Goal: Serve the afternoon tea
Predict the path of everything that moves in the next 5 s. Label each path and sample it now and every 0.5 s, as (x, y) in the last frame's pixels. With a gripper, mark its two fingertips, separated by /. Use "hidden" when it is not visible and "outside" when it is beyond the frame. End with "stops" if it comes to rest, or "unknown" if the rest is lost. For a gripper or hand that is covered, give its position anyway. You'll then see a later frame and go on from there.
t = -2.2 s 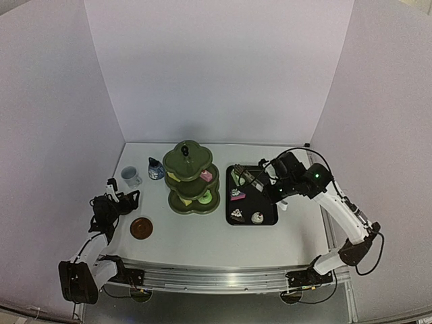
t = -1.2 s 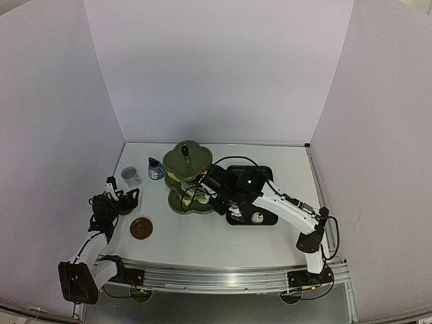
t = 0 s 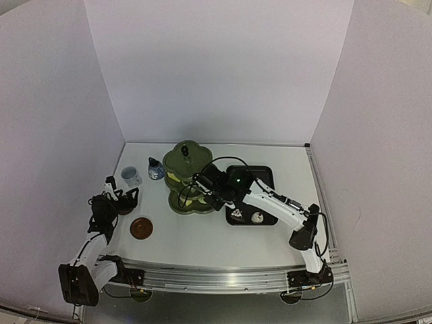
metal tongs: (206, 194) (207, 193) (210, 193) (224, 196) (248, 195) (270, 195) (269, 199) (269, 199) (272, 200) (268, 199) (263, 199)
right gripper: (203, 196)/(207, 190) (204, 196)/(207, 190) (207, 196)/(212, 189) (220, 199)/(225, 192) (244, 198)/(249, 191) (267, 198)/(271, 191) (266, 202)/(269, 195) (265, 201)/(269, 194) (269, 203)/(272, 196) (265, 202)/(268, 195) (261, 201)/(264, 195)

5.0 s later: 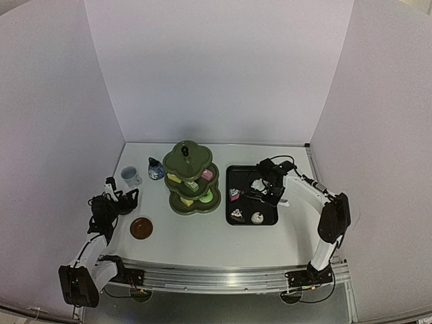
metal tongs: (263, 198) (259, 202) (258, 190) (247, 161) (225, 149) (219, 157) (213, 163) (224, 157) (236, 151) (257, 200) (259, 219)
pink and purple cake slice: (234, 195) (231, 197) (234, 180) (227, 139) (204, 123) (196, 133) (188, 143) (189, 146) stops
left gripper: (122, 191)/(138, 190) (122, 191)/(138, 190) (122, 191)/(138, 190) (124, 190)/(139, 190) (127, 189)/(142, 190) (130, 188)/(145, 191) stops
right gripper: (261, 201)/(264, 194) (257, 205)/(259, 199) (257, 193)/(260, 189) (247, 167)/(252, 163) (228, 158)/(233, 154) (221, 164)/(226, 160) (215, 170)/(219, 165) (226, 166)/(233, 161) (238, 162)/(246, 156) (255, 203)/(262, 198) (254, 220)/(260, 214)

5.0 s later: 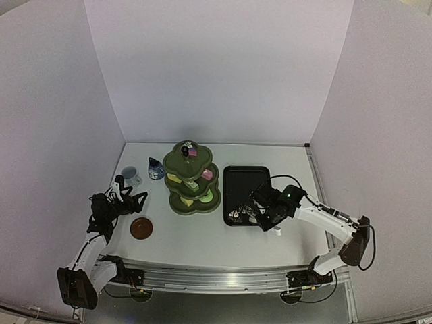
metal tongs: (259, 219) (260, 223) (258, 223) (253, 222) (252, 210) (244, 178) (216, 163) (197, 179) (200, 181) (200, 178) (209, 164)
chocolate cake slice: (235, 216) (235, 216) (235, 216) (234, 216) (233, 199) (221, 156) (186, 139) (166, 160) (174, 164) stops
left gripper: (132, 188)/(146, 192) (132, 188)/(147, 192) (132, 188)/(147, 192) (132, 188)/(146, 192) (132, 188)/(146, 192) (130, 187)/(146, 191) (126, 188)/(142, 189) (123, 188)/(139, 188) stops
right gripper: (254, 220)/(260, 214) (256, 224)/(260, 218) (254, 224)/(258, 218) (249, 223)/(253, 218) (249, 213)/(253, 209) (245, 187)/(250, 182) (222, 175)/(227, 169) (203, 186)/(206, 180) (204, 187)/(207, 181) (203, 186)/(209, 178) (212, 175)/(219, 168)

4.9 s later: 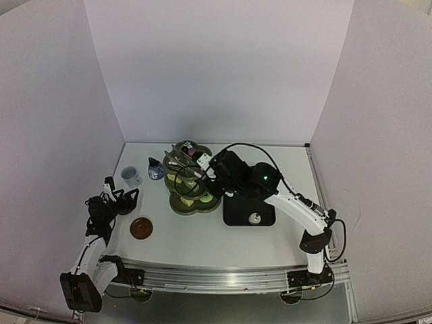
metal tongs: (200, 171) (239, 154) (260, 188) (263, 214) (263, 215) (264, 218) (264, 219) (264, 219) (265, 220) (265, 221) (266, 224)
right gripper: (205, 182)/(211, 174) (238, 161)/(247, 158) (255, 189)/(264, 187) (258, 213)/(267, 211) (258, 214)/(267, 212) (258, 217)/(267, 215) (259, 219)/(267, 217) stops

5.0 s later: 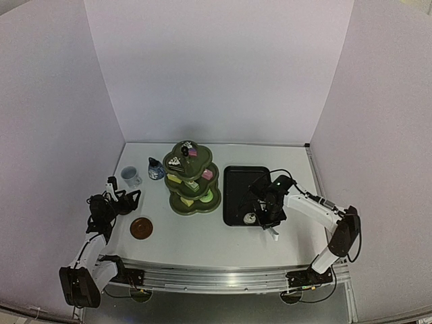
metal tongs: (266, 224) (263, 219) (267, 219) (267, 219) (267, 220) (266, 220) (262, 218) (262, 206) (261, 160) (238, 170) (229, 171)
white cream cupcake: (250, 218) (250, 218) (250, 218) (250, 218) (250, 218) (248, 218) (246, 216) (246, 203) (239, 142) (209, 157) (200, 162)
right gripper: (260, 221)/(267, 219) (257, 216)/(265, 214) (261, 218)/(269, 216) (261, 218)/(269, 216) (261, 219)/(269, 217) (261, 219)/(268, 217) (259, 217)/(265, 215) (258, 207)/(264, 204) (260, 165)/(265, 163) (240, 176)/(245, 172) (230, 177)/(234, 172)

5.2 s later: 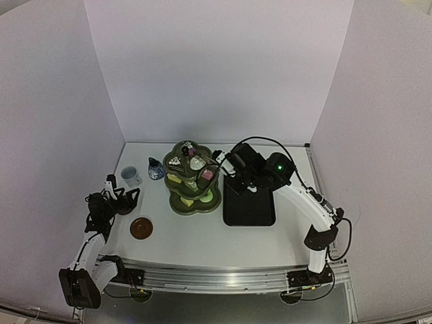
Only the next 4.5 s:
metal tongs: (225, 171) (222, 170) (221, 169) (224, 154) (254, 150) (264, 178) (263, 194) (262, 201) (262, 208) (262, 208)
left gripper: (124, 188)/(139, 189) (124, 188)/(139, 189) (124, 188)/(139, 189) (124, 188)/(139, 189) (125, 188)/(140, 189) (126, 190)/(141, 192) (130, 193)/(141, 202) (135, 196)/(139, 213) (138, 200)/(138, 224) (138, 215)/(137, 228)
right gripper: (226, 177)/(230, 172) (224, 176)/(228, 170) (221, 175)/(227, 170) (224, 162)/(231, 157) (251, 157)/(260, 155) (259, 181)/(268, 180) (257, 193)/(269, 192) (256, 197)/(270, 197) (254, 201)/(271, 200) (251, 197)/(268, 196)

